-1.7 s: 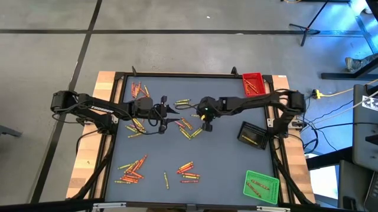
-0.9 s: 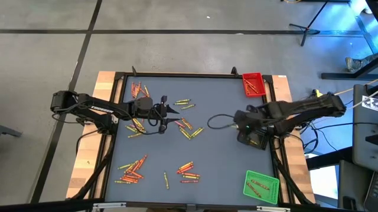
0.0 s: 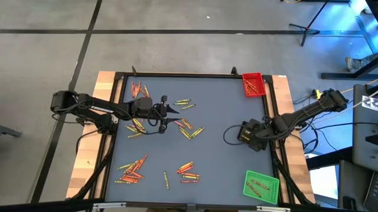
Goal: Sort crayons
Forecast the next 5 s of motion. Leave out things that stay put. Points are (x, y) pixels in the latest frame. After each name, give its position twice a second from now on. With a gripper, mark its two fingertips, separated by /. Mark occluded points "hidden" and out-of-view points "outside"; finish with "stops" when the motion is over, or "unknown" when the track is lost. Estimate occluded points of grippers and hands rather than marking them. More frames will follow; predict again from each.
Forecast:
yellow-green crayon: (188, 107) (188, 107) (188, 107) (188, 107) (188, 107) (188, 107) (188, 107) (188, 106) (190, 105) (203, 110) (219, 116)
robot's right gripper: (254, 136)/(254, 135) (247, 136)/(250, 130) (226, 123)/(228, 116) (206, 128)/(207, 121) (199, 109)/(201, 103) (192, 107)/(193, 101) (193, 108)/(194, 103) (194, 106)/(194, 106) (195, 107)/(195, 106) (205, 112)/(205, 111) (223, 116)/(223, 115)

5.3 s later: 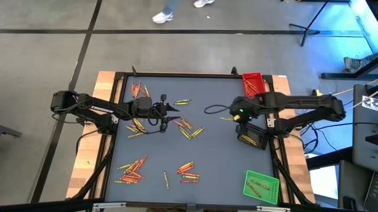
yellow-green crayon: (228, 119) (236, 124) (244, 129) (250, 133) stops
robot's left gripper: (181, 112)/(181, 117) (181, 112)/(181, 117) (181, 112)/(181, 117) (181, 112)/(181, 117) (181, 111)/(181, 117) (181, 111)/(181, 117) (181, 111)/(181, 117) (181, 111)/(181, 116) (181, 111)/(181, 116) (181, 111)/(181, 116) (178, 102)/(179, 107)
robot's right gripper: (235, 121)/(235, 120) (250, 134)/(251, 133) (256, 135)/(256, 134) (254, 135)/(257, 132) (236, 131)/(238, 126) (222, 117)/(224, 112) (208, 106)/(210, 102) (200, 102)/(201, 96) (191, 100)/(191, 95) (194, 99)/(194, 95) (202, 100)/(202, 95)

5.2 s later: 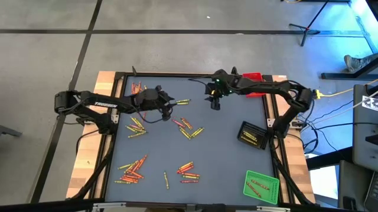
yellow-green crayon: (183, 101) (183, 101) (183, 101) (183, 101) (183, 101) (182, 103) (187, 109) (190, 114) (191, 116) (191, 116) hidden
robot's left gripper: (176, 99)/(178, 103) (179, 96)/(181, 99) (181, 96)/(182, 100) (181, 99)/(181, 103) (181, 101)/(181, 102) (182, 97)/(182, 97) (187, 109)/(187, 110) (190, 115)/(190, 116) (190, 116)/(190, 117) stops
robot's right gripper: (205, 99)/(205, 94) (201, 104)/(201, 99) (195, 122)/(193, 116) (193, 127)/(191, 121) (193, 124)/(192, 118) (192, 116)/(193, 106) (198, 114)/(199, 103) (193, 120)/(193, 109) (193, 118)/(192, 116) (195, 115)/(195, 114) (222, 118)/(222, 117)

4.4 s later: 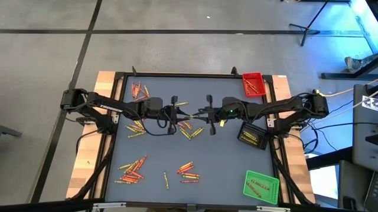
yellow-green crayon: (191, 116) hidden hidden hidden hidden (250, 131) stops
yellow-green crayon: (181, 104) (181, 104) (181, 104) (181, 104) (181, 104) (181, 104) (181, 104) (181, 104) (184, 107) (191, 112) (195, 114)
robot's left gripper: (191, 116)/(190, 119) (189, 114)/(189, 120) (189, 115)/(189, 120) (189, 115)/(189, 120) (182, 101)/(183, 106) (175, 98)/(176, 102) (178, 102)/(179, 106) (179, 105)/(179, 106) (182, 105)/(182, 105) (190, 112)/(190, 112) (193, 114)/(193, 114)
robot's right gripper: (193, 116)/(193, 115) (215, 117)/(215, 116) (246, 125)/(247, 124) (250, 133)/(252, 129) (228, 124)/(231, 117) (205, 113)/(206, 104) (203, 112)/(205, 103) (201, 114)/(202, 106) (200, 115)/(202, 106) (199, 118)/(200, 106) (196, 118)/(196, 109)

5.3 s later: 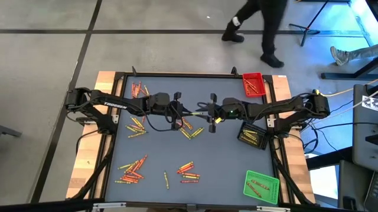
yellow-green crayon: (196, 114) (196, 112) (201, 109) (207, 122) (211, 125) (215, 128) (215, 128) (215, 128) (227, 123) (240, 128) (247, 133)
robot's right gripper: (196, 115)/(196, 112) (195, 113)/(195, 112) (201, 110)/(201, 109) (211, 108)/(211, 108) (215, 121)/(216, 116) (215, 129)/(216, 125) (215, 128)/(215, 126) (215, 127)/(215, 127) (222, 123)/(222, 122) (240, 128)/(241, 128) (252, 134)/(252, 134)

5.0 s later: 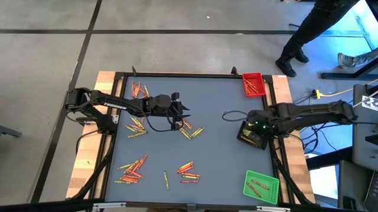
pink crayon: (178, 124) (178, 124) (178, 124) (178, 124) (178, 124) (179, 123) (179, 121) (183, 117) (188, 117) (190, 118) (191, 118)
red crayon: (186, 124) (186, 124) (186, 124) (186, 124) (186, 124) (190, 121) (199, 111) (206, 105) (210, 101) stops
yellow crayon: (187, 123) (187, 123) (187, 123) (187, 123) (187, 123) (189, 121) (194, 114) (198, 109) (200, 107) stops
robot's left gripper: (191, 111)/(191, 115) (191, 111)/(191, 115) (182, 115)/(182, 120) (174, 114)/(173, 118) (176, 119)/(175, 122) (175, 121)/(175, 122) (175, 121)/(175, 121) (178, 116)/(178, 116) (185, 117)/(185, 117) (186, 118)/(186, 118) (189, 118)/(189, 119)
robot's right gripper: (252, 134)/(252, 134) (248, 136)/(251, 133) (223, 119)/(223, 112) (206, 121)/(207, 114) (205, 118)/(206, 111) (205, 118)/(206, 111) (205, 118)/(206, 112) (208, 108)/(211, 102) (214, 97)/(218, 93) (210, 99)/(214, 94) (201, 123)/(202, 116)

